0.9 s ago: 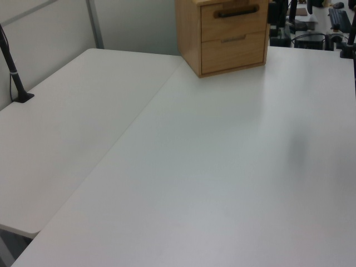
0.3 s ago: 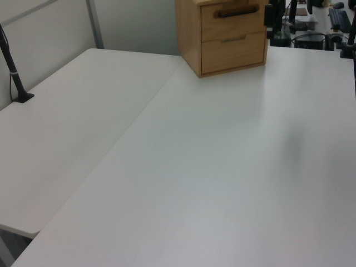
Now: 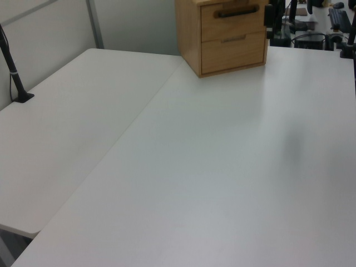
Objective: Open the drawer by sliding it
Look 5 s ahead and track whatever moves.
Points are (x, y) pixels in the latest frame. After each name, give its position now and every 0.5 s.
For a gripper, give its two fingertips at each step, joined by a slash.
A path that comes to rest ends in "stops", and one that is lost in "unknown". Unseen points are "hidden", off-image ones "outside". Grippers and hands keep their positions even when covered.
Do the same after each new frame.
wooden drawer with black handle: (234, 20) (234, 20) (234, 20) (234, 20) (234, 20) (234, 20) (234, 20) (234, 20) (234, 20) (235, 21) (239, 24)
gripper: (278, 31)/(271, 40) (276, 34)/(270, 43) (258, 26)/(258, 38) (238, 5)/(242, 23) (230, 3)/(232, 22) (229, 6)/(231, 22) (233, 6)/(235, 19) (235, 12)/(236, 18) (237, 13)/(238, 17) (238, 14)/(239, 17) (246, 18)/(246, 22)

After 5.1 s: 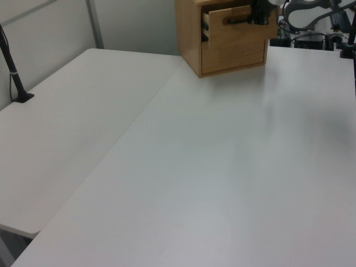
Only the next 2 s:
wooden drawer with black handle: (241, 25) (247, 29) stops
gripper: (247, 19)/(248, 23) (256, 22)/(257, 25) (261, 23)/(262, 26) (264, 27)/(266, 43) (264, 43)/(254, 53)

